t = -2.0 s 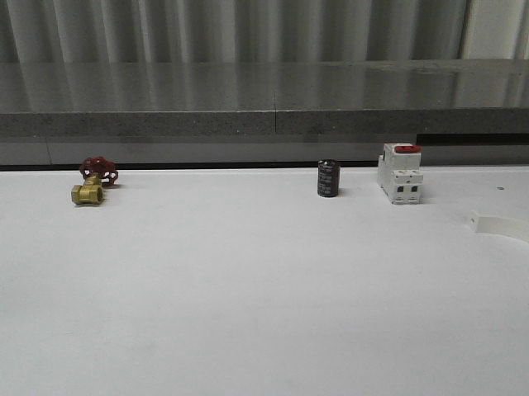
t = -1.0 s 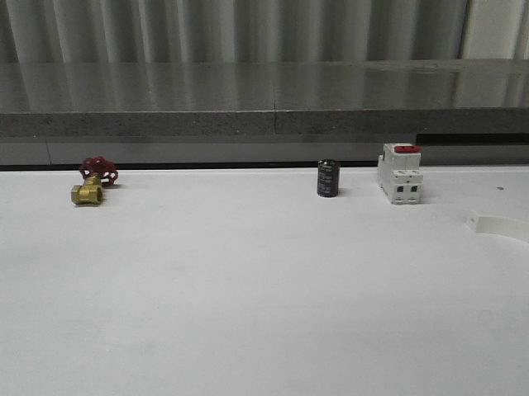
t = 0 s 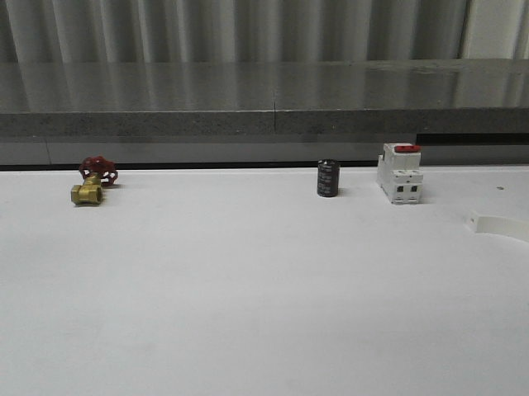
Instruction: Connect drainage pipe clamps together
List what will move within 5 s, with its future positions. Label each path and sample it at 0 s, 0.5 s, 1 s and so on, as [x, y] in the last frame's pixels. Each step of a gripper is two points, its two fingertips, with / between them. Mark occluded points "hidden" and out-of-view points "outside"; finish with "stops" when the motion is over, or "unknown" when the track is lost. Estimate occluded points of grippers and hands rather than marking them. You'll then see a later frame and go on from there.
white half-ring pipe clamp: hidden hidden hidden hidden hidden hidden hidden hidden [61, 162] [164, 188] [185, 227]
robot's left gripper: outside outside outside outside outside outside outside outside [37, 175]/[53, 173] [141, 203]/[157, 200] [154, 243]/[170, 242]

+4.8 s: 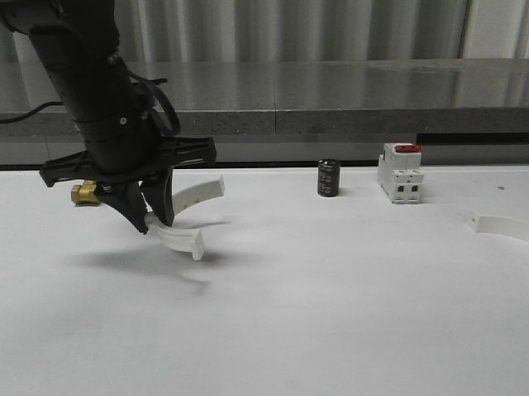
white half-ring pipe clamp: [185, 217] [185, 241] [186, 245] [188, 250] stops
robot's left gripper: [155, 230]/[170, 228] [153, 254]/[169, 253] [153, 254]/[169, 253] [135, 253]/[196, 249] [87, 149]/[148, 153] outside outside outside stops

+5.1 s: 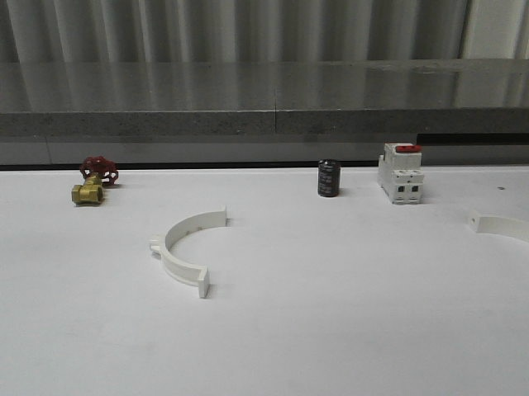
white half-ring pipe clamp: [524, 249] [524, 249] [524, 249] [524, 249] [524, 249] [521, 250] [504, 249] [380, 202] [300, 219] [272, 243] [264, 249]
robot's right gripper: outside outside outside outside outside outside outside [419, 210]/[439, 214] [302, 230]/[320, 234] [293, 241]/[312, 244] [291, 247]/[310, 250]

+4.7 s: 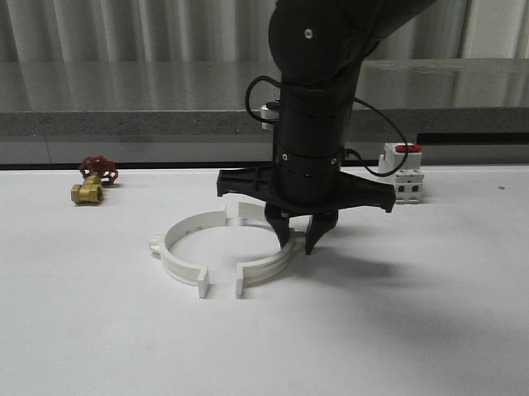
white half-ring pipe clamp: [269, 248] [261, 249] [252, 249] [243, 250] stops
robot's right gripper: [293, 245]/[312, 248] [282, 250]/[301, 254] [266, 252]/[284, 256] [241, 246]/[287, 255] [244, 246]/[294, 254] [244, 191]/[295, 198] [366, 30]/[423, 37] outside outside stops

